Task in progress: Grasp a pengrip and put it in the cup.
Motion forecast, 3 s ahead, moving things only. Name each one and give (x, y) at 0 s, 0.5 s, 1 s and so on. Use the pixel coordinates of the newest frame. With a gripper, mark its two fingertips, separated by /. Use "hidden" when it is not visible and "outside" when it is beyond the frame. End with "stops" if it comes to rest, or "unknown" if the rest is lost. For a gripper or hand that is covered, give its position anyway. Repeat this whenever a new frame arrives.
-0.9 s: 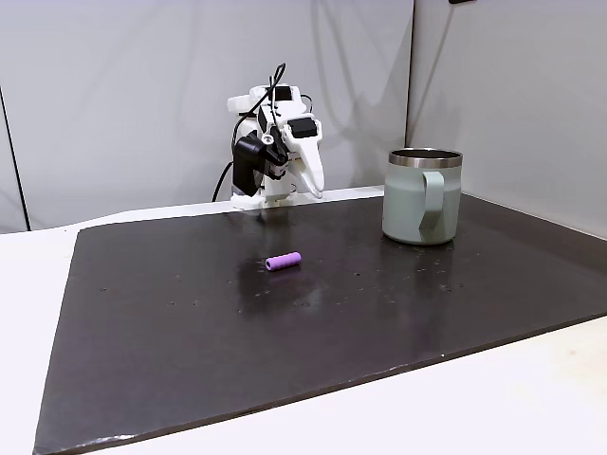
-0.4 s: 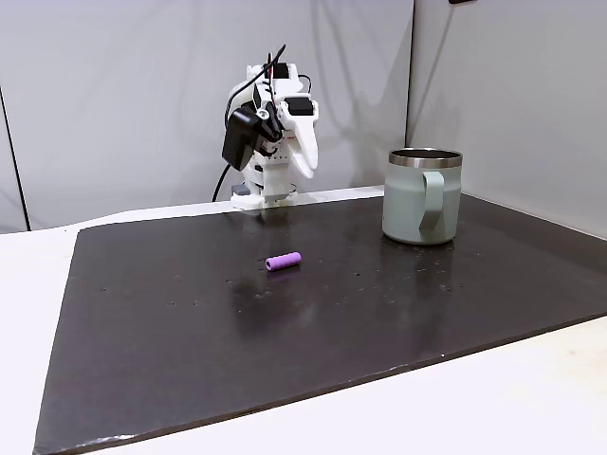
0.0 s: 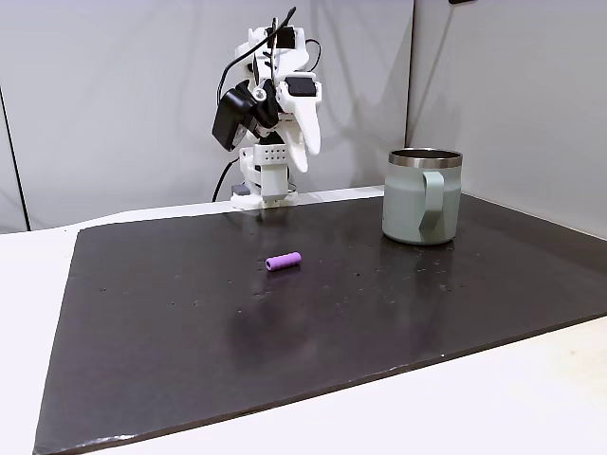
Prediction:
purple pen grip: (284, 262) (284, 262) (283, 261) (284, 253) (304, 200) (375, 114) (415, 109)
white robot gripper: (316, 154)/(304, 171) (294, 205)/(285, 207) (286, 264)/(279, 254) (283, 261)/(279, 252) (301, 206)/(296, 200) (377, 116)/(367, 114) (420, 111)/(408, 110)

